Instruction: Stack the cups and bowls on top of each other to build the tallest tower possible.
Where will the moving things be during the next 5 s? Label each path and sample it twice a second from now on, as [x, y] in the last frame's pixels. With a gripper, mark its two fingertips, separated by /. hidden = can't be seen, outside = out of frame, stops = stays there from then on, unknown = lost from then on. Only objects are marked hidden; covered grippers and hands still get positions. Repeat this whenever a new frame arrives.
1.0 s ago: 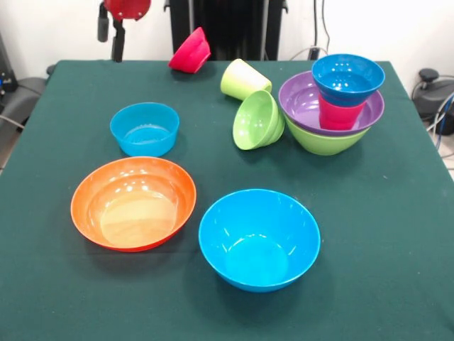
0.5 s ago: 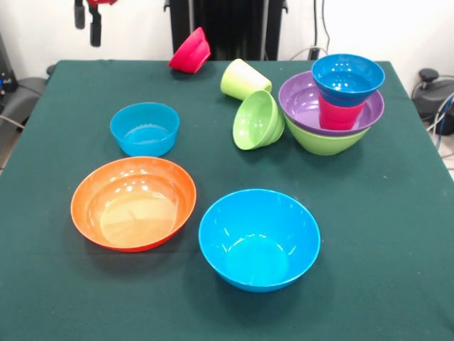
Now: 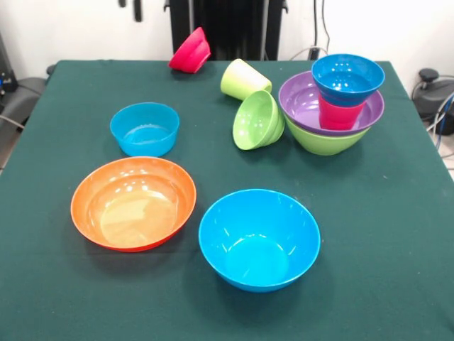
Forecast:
gripper: [130, 20]/[118, 9] [172, 16]/[158, 7] [185, 28]/[167, 21] [194, 32]/[176, 26] [200, 34]/[182, 28] [216, 38]/[197, 33] [221, 43]/[203, 38] [238, 53]/[219, 50] [251, 57]/[232, 56] [256, 55]/[238, 55] [257, 56]/[239, 56]

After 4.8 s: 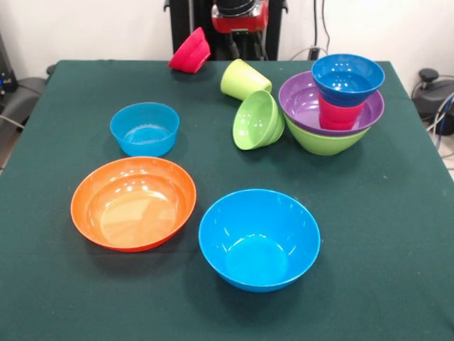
gripper: [258, 56]/[240, 57] [247, 55]/[227, 54] [224, 50]/[202, 46] [203, 57]/[179, 50] [217, 91]/[192, 84] [273, 113]/[247, 105] [323, 144]/[295, 137] [278, 163]/[250, 154] [271, 181]/[243, 170] [309, 201]/[280, 191] [325, 211]/[296, 201]

